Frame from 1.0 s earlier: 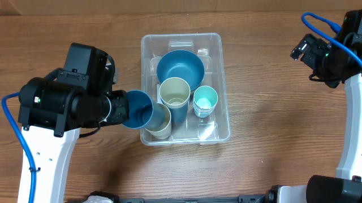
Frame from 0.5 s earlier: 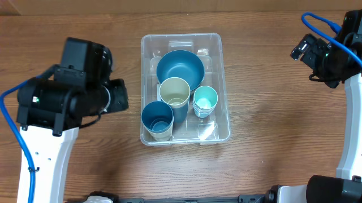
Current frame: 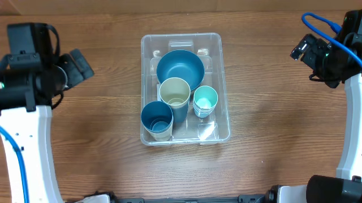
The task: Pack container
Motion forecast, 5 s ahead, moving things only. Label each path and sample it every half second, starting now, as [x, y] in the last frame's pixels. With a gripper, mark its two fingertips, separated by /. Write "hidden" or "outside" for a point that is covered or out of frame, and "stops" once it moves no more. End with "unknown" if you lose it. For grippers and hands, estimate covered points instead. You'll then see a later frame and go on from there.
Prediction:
robot's left gripper: [51, 87]/[83, 67] [49, 88]/[79, 67] [49, 88]/[79, 67] [49, 88]/[79, 67] [49, 88]/[79, 68] [49, 88]/[79, 67] [49, 88]/[79, 68] [49, 88]/[79, 68] [44, 76]/[75, 56] [59, 107]/[94, 98] [79, 127]/[110, 122]
robot's right gripper: [293, 52]/[319, 72] [293, 52]/[319, 72] [293, 52]/[318, 72] [307, 56]/[343, 68] [271, 119]/[300, 127] [263, 127]/[289, 133] [260, 130]/[286, 137] stops

